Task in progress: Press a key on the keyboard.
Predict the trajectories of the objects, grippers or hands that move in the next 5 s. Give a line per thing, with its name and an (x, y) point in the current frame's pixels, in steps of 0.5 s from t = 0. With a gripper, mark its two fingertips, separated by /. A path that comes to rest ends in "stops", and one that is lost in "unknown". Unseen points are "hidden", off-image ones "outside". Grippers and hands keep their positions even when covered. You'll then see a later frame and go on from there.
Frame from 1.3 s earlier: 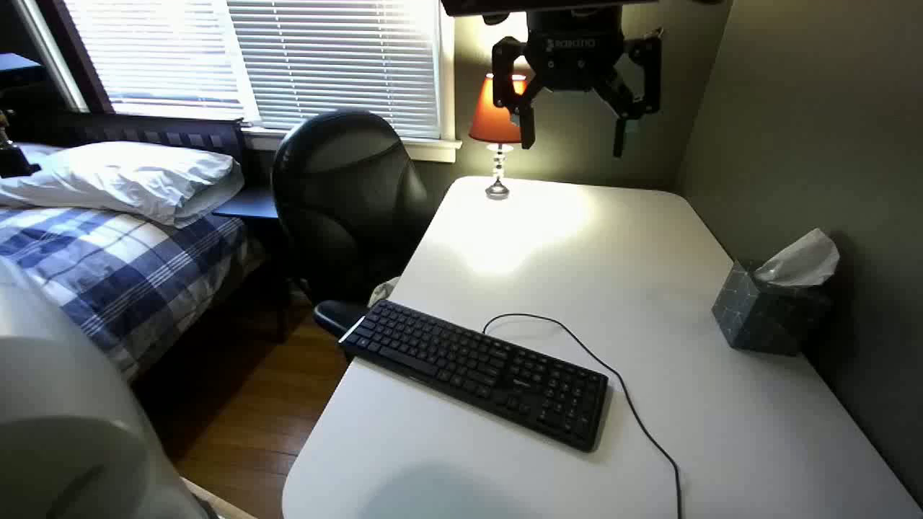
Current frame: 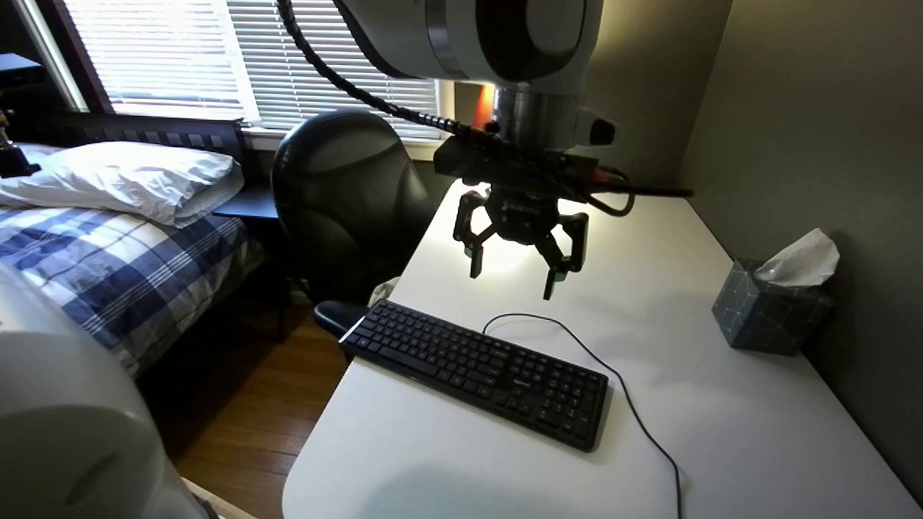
gripper: (548, 294)/(481, 276) (542, 332)/(479, 314) (544, 350)/(486, 334) (537, 359)/(505, 350) (521, 361)/(519, 360) (521, 361)/(521, 361) (523, 364)/(523, 363) stops

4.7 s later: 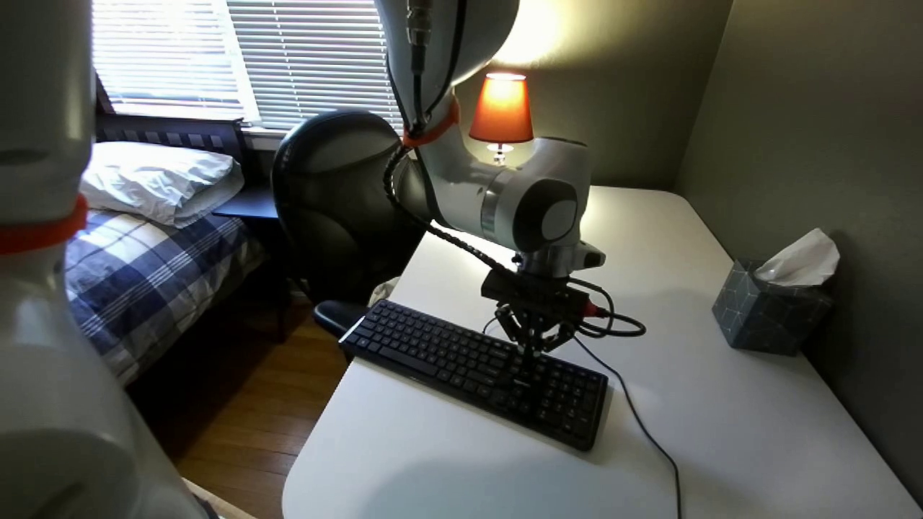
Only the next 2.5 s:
gripper: (528, 365)/(528, 364) (529, 367)/(528, 367) (529, 367)/(528, 367) (529, 364)/(529, 364) (541, 353)/(525, 348) (556, 343)/(512, 331)

